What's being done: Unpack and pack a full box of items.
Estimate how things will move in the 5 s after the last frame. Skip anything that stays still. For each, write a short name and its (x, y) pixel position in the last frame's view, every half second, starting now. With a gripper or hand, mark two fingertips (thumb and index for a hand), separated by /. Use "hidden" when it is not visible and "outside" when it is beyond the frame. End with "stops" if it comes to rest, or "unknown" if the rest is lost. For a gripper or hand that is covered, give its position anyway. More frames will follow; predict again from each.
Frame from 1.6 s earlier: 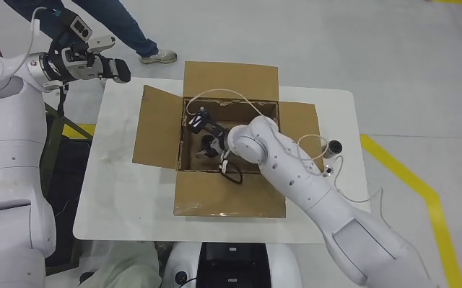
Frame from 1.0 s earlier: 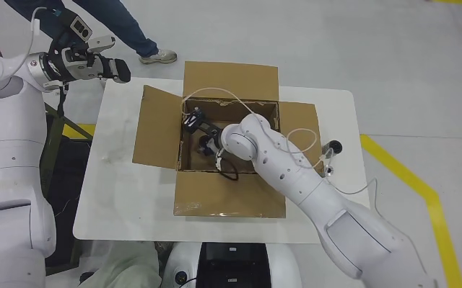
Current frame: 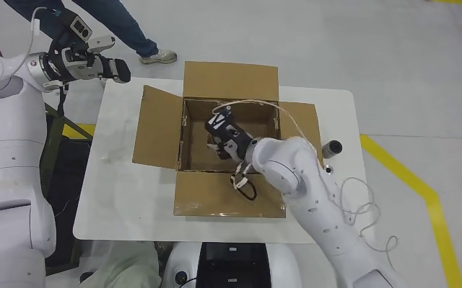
dark hollow metal sleeve: (217, 140) (227, 141) (238, 142) (244, 142) (253, 142) (292, 149) (334, 160) (342, 179) (330, 186) (324, 188) (323, 187)
robot's right gripper: (209, 145)/(221, 133) (232, 145)/(246, 134) (234, 145)/(249, 134) (234, 145)/(249, 134) (242, 145)/(258, 134) (282, 151)/(299, 143) (322, 159)/(339, 156) (331, 176)/(347, 176) (319, 184)/(334, 185) (316, 184)/(330, 186) (313, 182)/(330, 185)

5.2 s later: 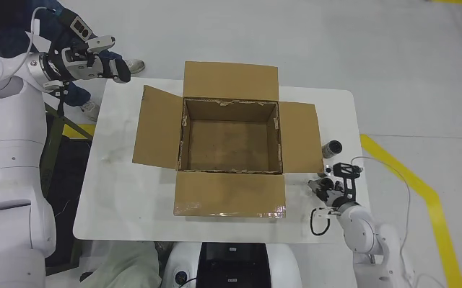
dark hollow metal sleeve: (323, 186) (323, 186) (323, 186) (323, 186) (323, 186) (325, 185) (331, 185) (343, 175) (341, 155) (307, 133) (266, 126)
robot's right gripper: (307, 182)/(336, 186) (316, 183)/(357, 189) (321, 190)/(364, 195) (312, 186)/(350, 190) (306, 183)/(344, 187) (311, 182)/(333, 185) (317, 181)/(332, 183) (335, 173)/(351, 175) (336, 153)/(354, 154) (297, 133)/(315, 129) (246, 127)/(263, 120)

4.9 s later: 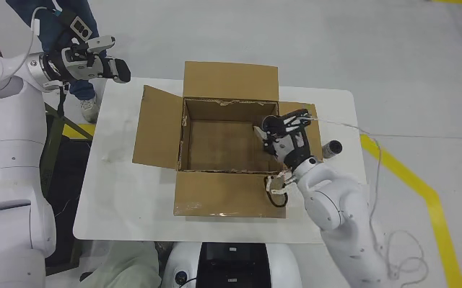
dark hollow metal sleeve: (272, 127) (243, 124) (223, 128) (215, 134) (215, 138) stops
robot's right gripper: (255, 127)/(272, 120) (225, 124)/(240, 117) (208, 126)/(222, 118) (203, 136)/(216, 128) (205, 141)/(217, 132) (201, 142)/(224, 127) (199, 144)/(226, 126) (229, 151)/(262, 131) (277, 153)/(312, 141) (315, 158)/(351, 156) (328, 163)/(359, 166)

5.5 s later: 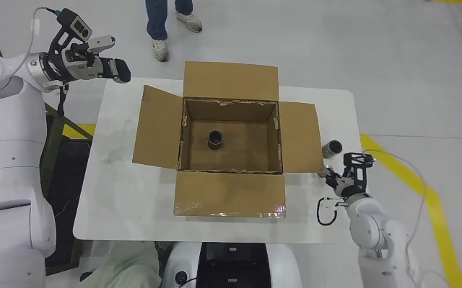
small shiny silver bushing: (326, 171) (326, 171) (326, 171) (333, 166) (337, 154) (314, 136) (268, 127) (246, 126) (239, 129) (237, 134) (235, 139)
robot's right gripper: (317, 166)/(348, 169) (313, 166)/(342, 169) (320, 166)/(329, 167) (327, 164)/(336, 164) (338, 149)/(349, 149) (310, 127)/(322, 124) (257, 124)/(267, 119) (236, 125)/(245, 120) (230, 126)/(238, 121) (228, 130)/(236, 126) (228, 134)/(236, 130)

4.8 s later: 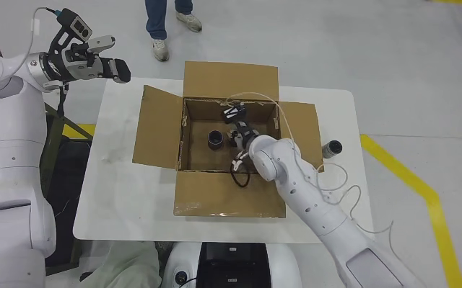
robot's right gripper: (228, 133)/(235, 129) (223, 137)/(239, 129) (225, 131)/(246, 121) (221, 136)/(242, 123) (260, 133)/(283, 124) (320, 132)/(344, 132) (334, 139)/(357, 142) (320, 145)/(351, 150) (314, 144)/(348, 153) (312, 142)/(351, 154) (314, 140)/(352, 152)

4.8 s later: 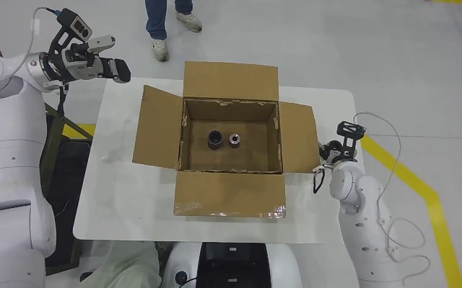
gray cylinder with black top: (332, 149) (332, 149) (331, 149) (341, 144) (325, 139) (302, 133) (278, 128) (266, 129) (256, 133) (252, 135) (253, 137)
robot's right gripper: (313, 142)/(351, 153) (314, 138)/(349, 148) (323, 141)/(339, 145) (334, 137)/(351, 142) (339, 126)/(358, 131) (313, 115)/(334, 115) (268, 120)/(289, 115) (243, 128)/(261, 121) (240, 129)/(256, 124) stops

